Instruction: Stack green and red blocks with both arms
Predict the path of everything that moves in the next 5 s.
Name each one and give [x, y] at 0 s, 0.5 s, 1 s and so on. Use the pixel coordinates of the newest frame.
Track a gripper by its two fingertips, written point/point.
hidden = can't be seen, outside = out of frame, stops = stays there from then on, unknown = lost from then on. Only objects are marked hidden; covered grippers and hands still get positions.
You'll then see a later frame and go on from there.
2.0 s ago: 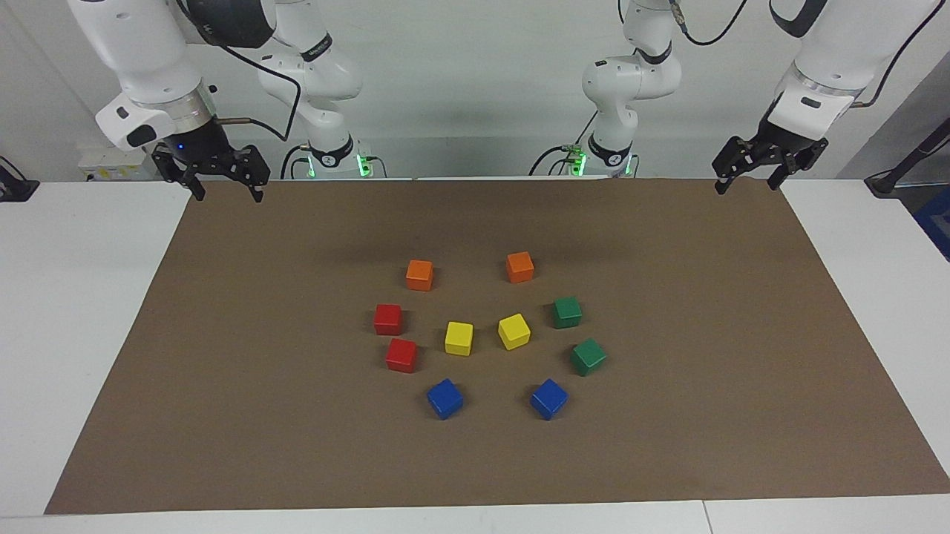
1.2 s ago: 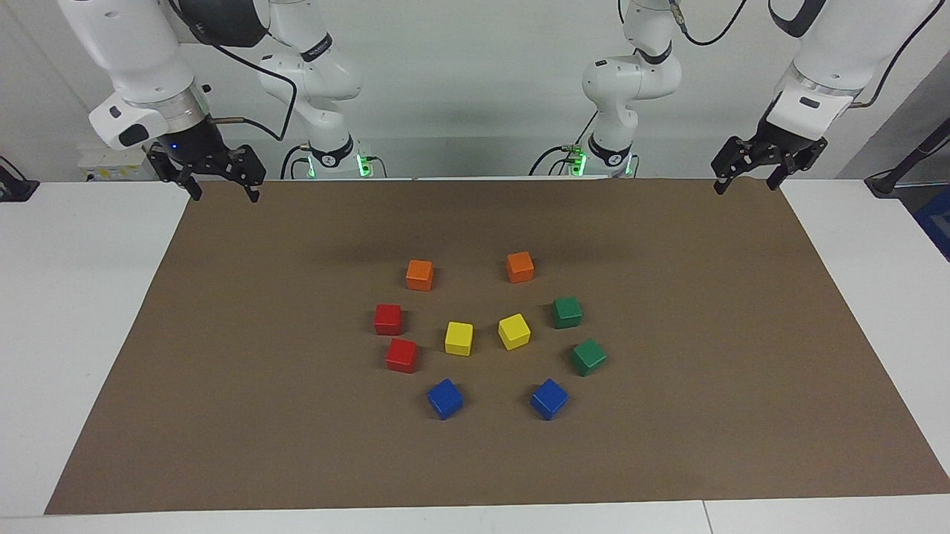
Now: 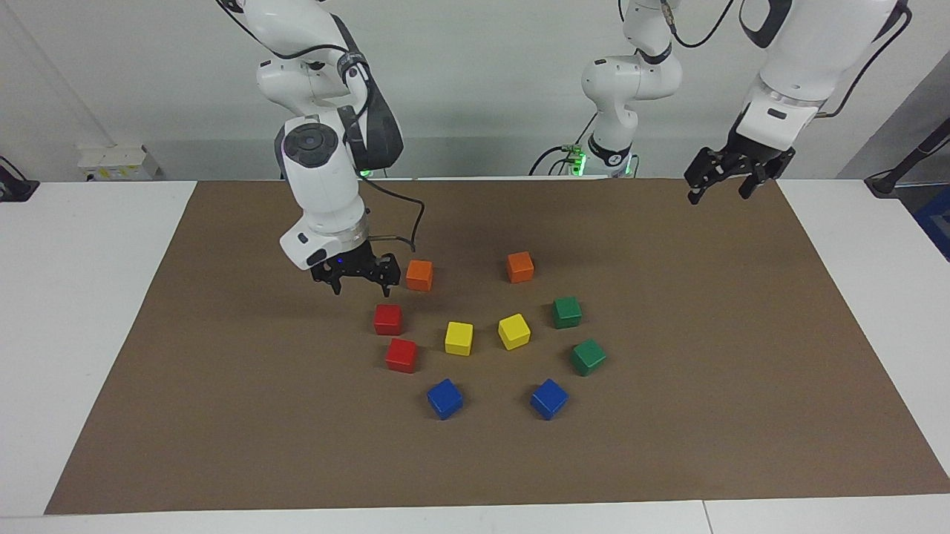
red block: [387, 319] [387, 319] [387, 319] [387, 319] [387, 319] [386, 319] [359, 319] [296, 317] [270, 319] stops
green block: [566, 311] [566, 311] [566, 311] [566, 311] [566, 311] [566, 311] [581, 308] [620, 299] [701, 282] [751, 277] [738, 284]
robot's left gripper: [697, 200]/[744, 194] [621, 235]/[664, 227] [566, 278]/[608, 274] [548, 302]/[588, 299] [546, 311]/[585, 308] [545, 314]/[582, 311] [553, 316]/[575, 314] [576, 314]/[599, 311] [688, 280]/[711, 276] [742, 276]/[765, 274] [721, 285]/[744, 285]
robot's right gripper: [339, 291]/[385, 294] [345, 296]/[389, 299] [357, 298]/[399, 302] [360, 305]/[401, 308] [364, 315]/[404, 318] [368, 320]/[403, 323] [350, 317]/[374, 319] [262, 314]/[287, 314] [261, 318]/[286, 318] [261, 326]/[286, 324] [261, 327]/[285, 325]

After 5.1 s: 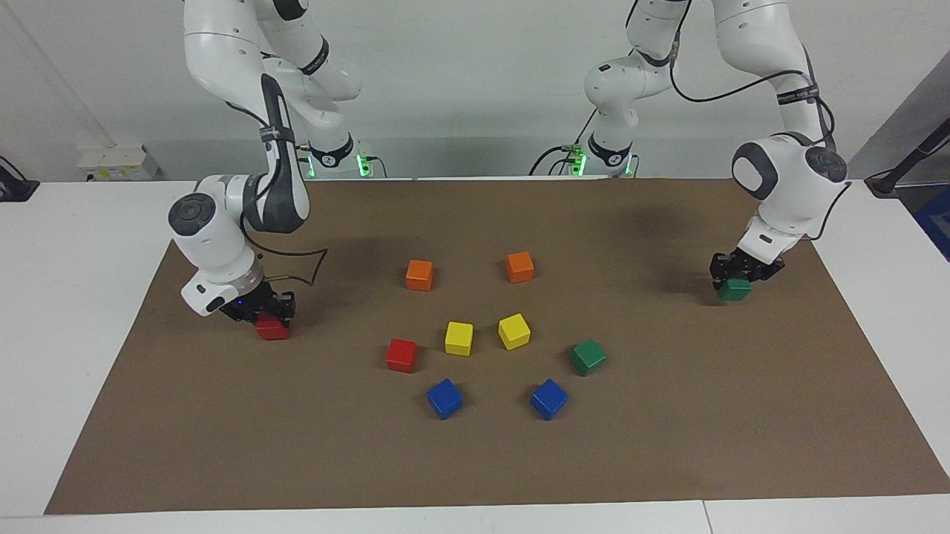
red block: [401, 355] [401, 355] [401, 355] [401, 355] [401, 355] [401, 355] [401, 355] [401, 355] [401, 355] [400, 355] [345, 329]
robot's left gripper: [719, 287]/[741, 288] [711, 288]/[732, 288] [708, 288]/[728, 288] [707, 288]/[727, 287] [703, 287]/[733, 286] [711, 286]/[749, 285] [660, 307]/[697, 296] [613, 340]/[644, 318] [592, 362]/[617, 335] [590, 372]/[613, 345] [580, 370]/[605, 344]
robot's right gripper: [261, 326]/[285, 325] [259, 327]/[288, 325] [244, 320]/[287, 317] [246, 295]/[298, 297] [349, 323]/[398, 325] [363, 340]/[409, 349] [361, 346]/[405, 355] [375, 352]/[417, 360] [377, 354]/[419, 362] [382, 359]/[417, 365] [363, 344]/[388, 348]

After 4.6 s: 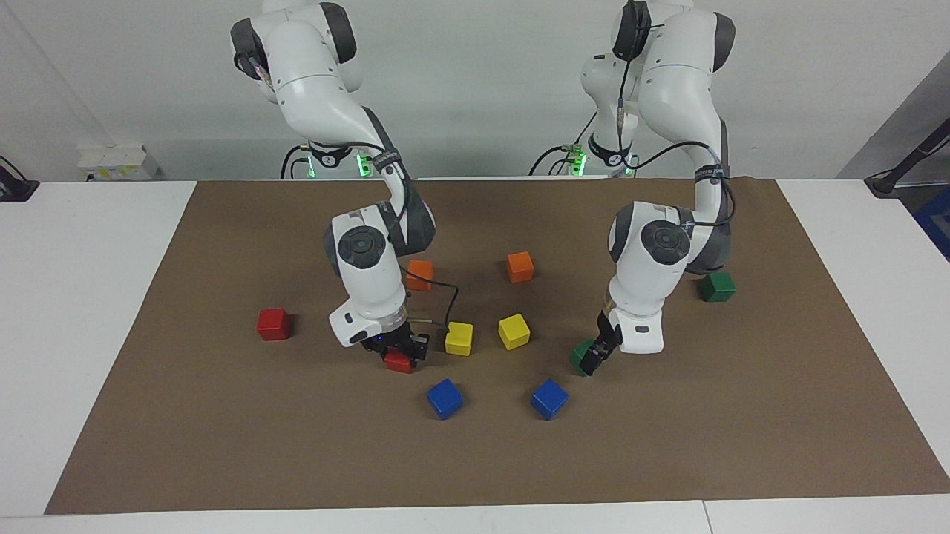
red block: [399, 356] [326, 320] [255, 286] [241, 305] [251, 309] [257, 310] stops
green block: [588, 356] [590, 356] [592, 356] [604, 349] [667, 315] [733, 287] [747, 282] [741, 279] stops
robot's left gripper: [590, 372]/[613, 345] [578, 369]/[603, 344] [584, 367]/[599, 352] [588, 365]/[603, 351] [661, 316]/[682, 306] [719, 286]/[743, 281] [732, 285]/[755, 283] [727, 282]/[749, 280] [725, 282]/[747, 280] [723, 282]/[744, 280] [716, 279]/[753, 277]
robot's right gripper: [387, 360]/[413, 365] [337, 327]/[364, 331] [244, 289]/[273, 290] [232, 311]/[259, 311] [243, 316]/[270, 315] [249, 316]/[275, 314] stops

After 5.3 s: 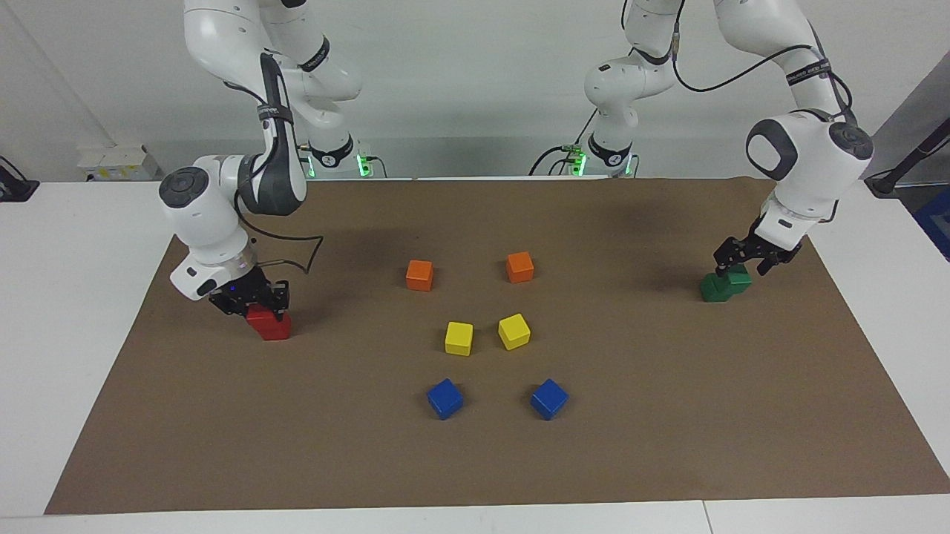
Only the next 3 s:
robot's left gripper: [721, 274]/[760, 272] [732, 265]/[773, 264] [740, 238]/[782, 233] [747, 212]/[791, 208] [745, 199]/[793, 198] [740, 212]/[790, 210] [734, 210]/[783, 208]
robot's right gripper: [253, 321]/[279, 319] [254, 323]/[279, 320] [254, 323]/[280, 321] [244, 321]/[287, 317] [240, 316]/[285, 312] [218, 250]/[271, 245] [209, 220]/[263, 215]

